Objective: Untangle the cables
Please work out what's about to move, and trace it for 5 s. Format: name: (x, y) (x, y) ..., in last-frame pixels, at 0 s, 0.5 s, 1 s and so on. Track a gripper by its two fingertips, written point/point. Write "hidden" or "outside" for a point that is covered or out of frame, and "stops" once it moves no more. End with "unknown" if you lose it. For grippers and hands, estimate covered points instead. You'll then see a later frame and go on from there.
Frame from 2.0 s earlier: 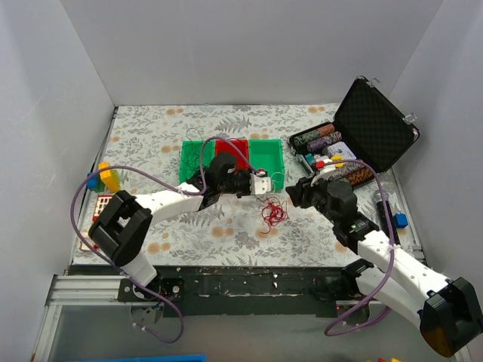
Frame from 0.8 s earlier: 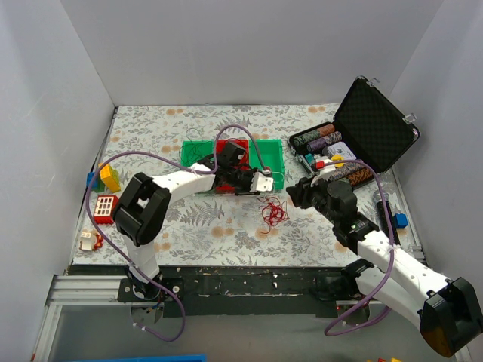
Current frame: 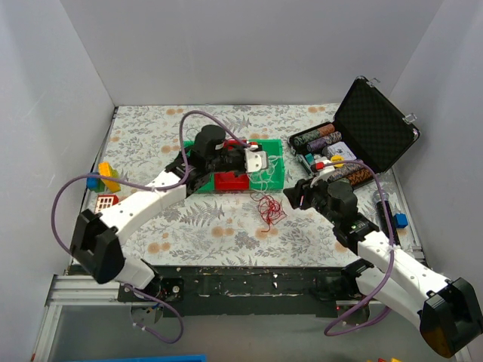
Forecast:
red cable: (269, 209) (268, 203) (269, 210) (271, 218) (272, 222) stops
white cable: (266, 175) (269, 176) (278, 147) (288, 117) (295, 94) (297, 83) (291, 83) (279, 96) (276, 80) (273, 110) (272, 106)
white cable: (268, 198) (268, 192) (271, 200) (274, 209) (275, 216) (274, 219) stops
robot's left gripper: (266, 160)/(266, 162) (273, 159)/(273, 160) (288, 147)/(288, 149) (298, 106)/(299, 108) (283, 49)/(285, 51) (284, 11)/(286, 13) (290, 43)/(292, 44) (268, 46)/(269, 47) (271, 24)/(273, 25) (276, 69)/(277, 71) (271, 93)/(272, 94)
robot's right gripper: (284, 189)/(295, 185) (275, 172)/(289, 162) (269, 173)/(276, 167) (270, 201)/(277, 196) (270, 208)/(279, 202) (271, 214)/(280, 209) (275, 212)/(279, 209) stops

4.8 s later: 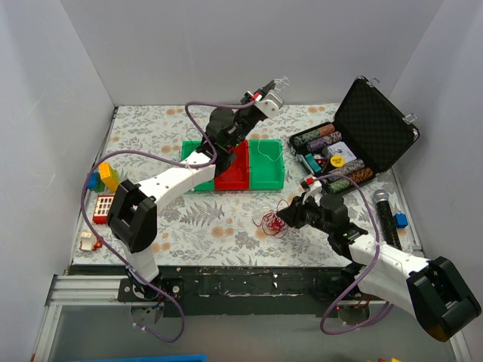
white cable: (271, 124) (275, 71) (274, 89) (270, 127) (268, 148) (268, 160) stops
robot's left gripper: (274, 82)/(275, 83) (272, 36)/(273, 37) (271, 40)/(273, 42) (270, 69)/(271, 70) (262, 114)/(263, 115) (267, 137)/(268, 138) (269, 159)/(270, 169) (265, 146)/(265, 176) (265, 200)/(261, 215) (268, 203)/(266, 211) (268, 205)/(268, 207)

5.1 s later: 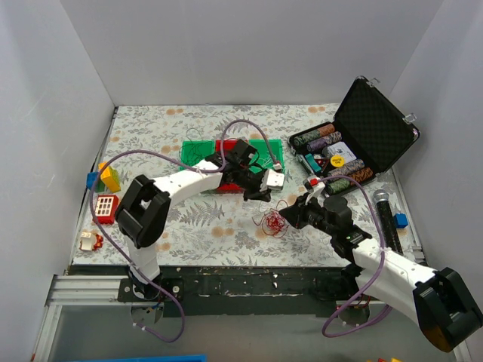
white cable: (272, 219) (297, 195) (303, 144) (302, 99) (274, 145) (275, 143) (275, 143) (268, 160) (266, 169) stops
robot's left gripper: (270, 200)/(270, 202) (283, 157)/(283, 159) (292, 103)/(293, 105) (280, 66)/(281, 68) (276, 90)/(277, 91) (275, 90)/(276, 91) (274, 95)/(275, 97) (259, 125)/(260, 126) (262, 145)/(263, 147) (268, 147)/(269, 150) (266, 141)/(271, 167)
robot's right gripper: (280, 211)/(280, 210) (277, 211)/(278, 210) (274, 203)/(281, 197) (278, 202)/(286, 197) (282, 203)/(289, 200) (283, 203)/(289, 200) (284, 205)/(289, 202) stops

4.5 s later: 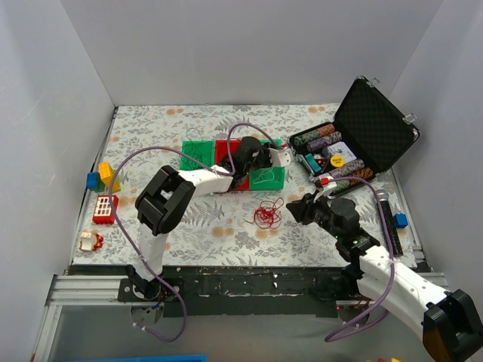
red cable: (266, 215) (266, 215) (266, 215) (262, 212) (249, 209) (251, 215) (251, 217) (250, 222) (249, 226) (254, 225) (260, 222)
robot's left gripper: (268, 147)/(269, 152) (265, 141)/(270, 167) (222, 107)/(238, 131) (234, 170)/(240, 193) (255, 167)/(258, 192) (257, 178)/(257, 195) (251, 177)/(251, 194) (254, 184)/(252, 200) (255, 191)/(253, 202) (255, 199)/(255, 201) (256, 192)/(256, 194)
robot's right gripper: (287, 204)/(291, 202) (287, 204)/(292, 202) (274, 210)/(282, 205) (266, 207)/(266, 207) (256, 199)/(256, 199) (254, 206)/(254, 206) (251, 206)/(251, 206) (250, 207)/(250, 207) (249, 208)/(249, 208) (250, 208)/(250, 208) (264, 192)/(271, 177)

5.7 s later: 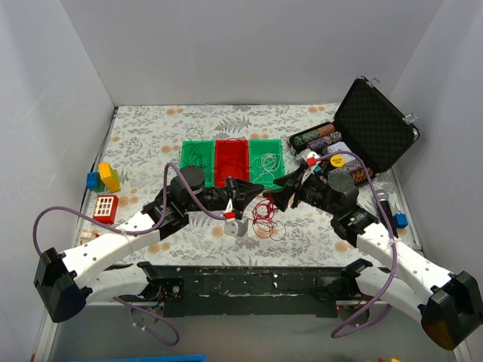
red cable: (266, 217) (266, 215) (262, 221) (262, 218) (273, 207) (280, 166) (277, 168) (271, 186) (267, 198) (269, 201) (270, 203)
robot's left gripper: (264, 188)/(264, 189) (264, 186)/(264, 188) (263, 186)/(263, 187) (264, 188)/(264, 189) (280, 174)/(280, 175) (283, 119)/(284, 121) (278, 125)/(279, 127) (272, 153)/(273, 155) (271, 162)/(271, 164) (272, 163)/(272, 164) (274, 166)/(275, 168)
robot's right gripper: (263, 192)/(273, 181) (271, 192)/(283, 180) (267, 198)/(276, 184) (262, 196)/(270, 182) (257, 190)/(260, 185) (263, 213)/(268, 207) (268, 201)/(277, 192) (281, 178)/(293, 166) (282, 173)/(295, 159) (271, 174)/(280, 159) (264, 167)/(265, 165)

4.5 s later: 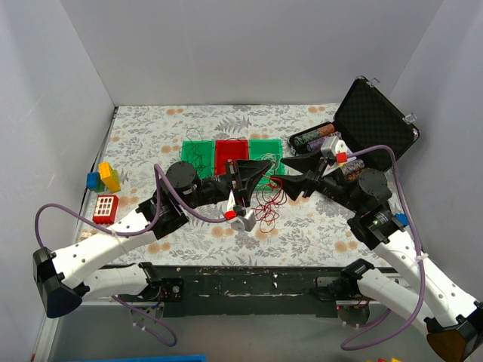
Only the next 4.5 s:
red cable: (269, 201) (270, 203) (273, 206) (278, 205) (283, 196) (282, 188) (274, 185) (271, 196) stops
robot's left gripper: (272, 163)/(272, 164) (274, 166)/(275, 168) (284, 158)/(284, 160) (289, 146)/(290, 147) (292, 139)/(293, 140) (269, 104)/(270, 105) (275, 117)/(276, 118) (272, 135)/(272, 137) stops
robot's right gripper: (271, 174)/(280, 159) (264, 167)/(265, 165) (260, 184)/(260, 182) (261, 194)/(262, 193) (261, 196)/(262, 195) (267, 215)/(268, 214) (276, 180)/(285, 172) (288, 172)/(299, 163) (271, 190)/(278, 175) (270, 194)/(276, 179)

